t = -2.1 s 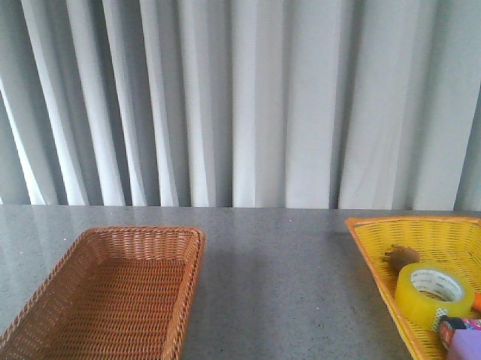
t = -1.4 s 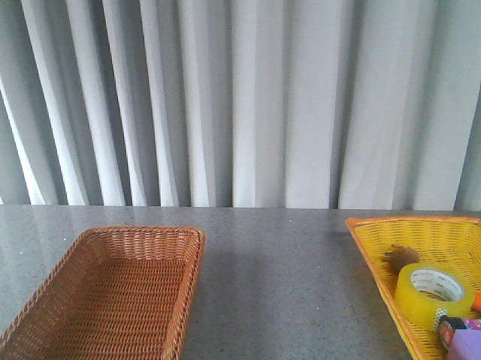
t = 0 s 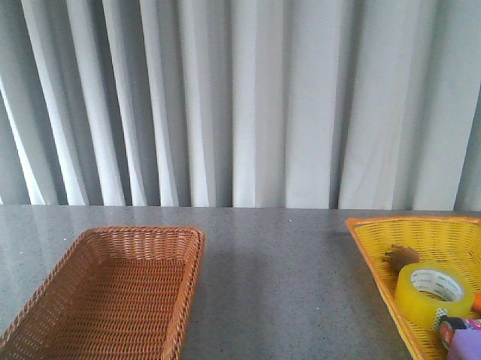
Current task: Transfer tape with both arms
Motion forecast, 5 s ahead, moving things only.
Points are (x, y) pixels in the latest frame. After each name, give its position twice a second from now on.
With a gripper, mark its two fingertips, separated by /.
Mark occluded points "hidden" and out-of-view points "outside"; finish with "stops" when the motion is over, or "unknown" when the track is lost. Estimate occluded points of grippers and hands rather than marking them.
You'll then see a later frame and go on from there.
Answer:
yellow tape roll: (434, 296) (434, 296) (434, 296) (434, 296) (434, 296) (434, 296) (434, 296) (434, 296) (435, 295) (422, 273) (368, 222)
robot's left gripper: outside (69, 238)/(69, 238) (115, 153)/(115, 153) (106, 144)/(106, 144) (88, 128)/(115, 123) (82, 130)/(113, 127) (37, 87)/(72, 90) (24, 92)/(60, 98) stops
robot's right gripper: outside outside outside outside outside outside outside (466, 277)/outside (448, 286)/(478, 289) (452, 290)/(464, 291) (370, 201)/(381, 200)

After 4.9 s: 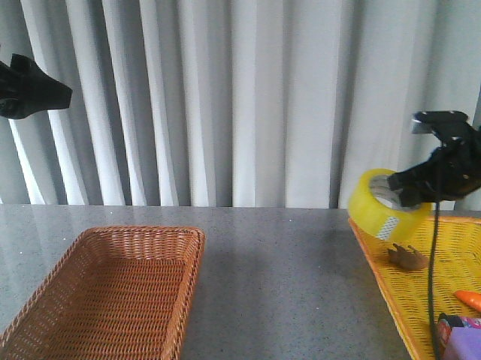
yellow tape roll: (389, 205) (298, 277) (291, 302) (289, 313) (289, 313) (289, 313) (289, 313) (289, 313) (289, 313) (290, 314) (278, 249)
robot's left gripper: (24, 92)/(60, 98) (24, 94)/(60, 100) (25, 97)/(61, 103) (25, 99)/(61, 105) (59, 96)/(92, 100) (199, 179)/(226, 193) (238, 237)/(266, 250) (246, 270)/(273, 282) (263, 291)/(291, 302) (267, 303)/(287, 308) (261, 246)/(272, 250)
robot's right gripper: (406, 204)/(417, 203) (312, 263)/(321, 258) (300, 298)/(314, 291) (313, 191)/(339, 182) (477, 90)/(477, 90) outside stops

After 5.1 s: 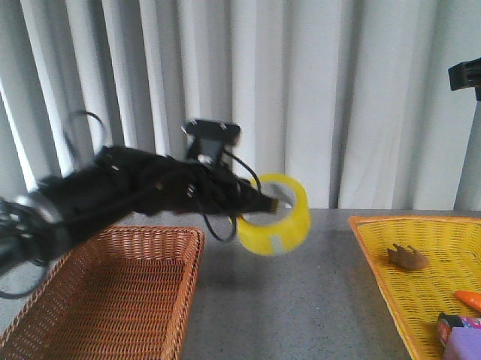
yellow tape roll: (272, 214) (133, 159) (127, 253) (131, 288) (133, 303) stops
robot's left gripper: (244, 204)/(256, 206) (102, 148)/(115, 149) (104, 238)/(116, 240) (107, 268)/(118, 269) (109, 291)/(120, 292) (104, 235)/(127, 235) (40, 80)/(41, 80) outside outside outside outside

